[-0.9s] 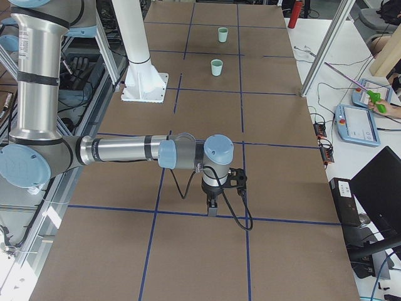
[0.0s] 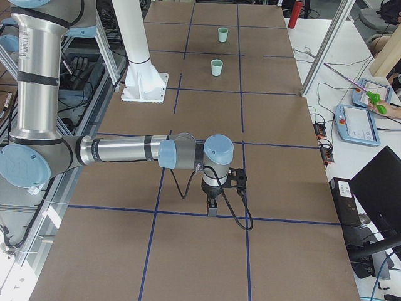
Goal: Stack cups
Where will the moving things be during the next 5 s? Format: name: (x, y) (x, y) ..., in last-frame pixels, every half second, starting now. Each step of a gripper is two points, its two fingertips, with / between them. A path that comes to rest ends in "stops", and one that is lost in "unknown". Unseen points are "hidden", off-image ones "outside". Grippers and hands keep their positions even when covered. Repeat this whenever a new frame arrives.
right gripper: outside outside outside (224, 25)/(224, 23) (224, 28)/(224, 26) (224, 28)/(224, 26) (224, 26)/(224, 24) (224, 24)/(224, 22) (223, 25)/(223, 23) (222, 28)/(222, 26) (221, 33)/(221, 30)

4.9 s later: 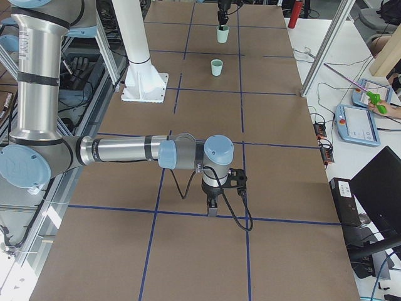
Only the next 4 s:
pale green cup: (222, 34) (220, 44) (218, 54) (217, 58) (217, 62) (217, 65) stops
right gripper: (221, 30)/(221, 28) (219, 40)/(219, 38) (217, 50)/(217, 48) (220, 46)/(221, 43) (226, 38)/(226, 36) (230, 30)/(231, 27) (234, 12)/(234, 10) outside outside

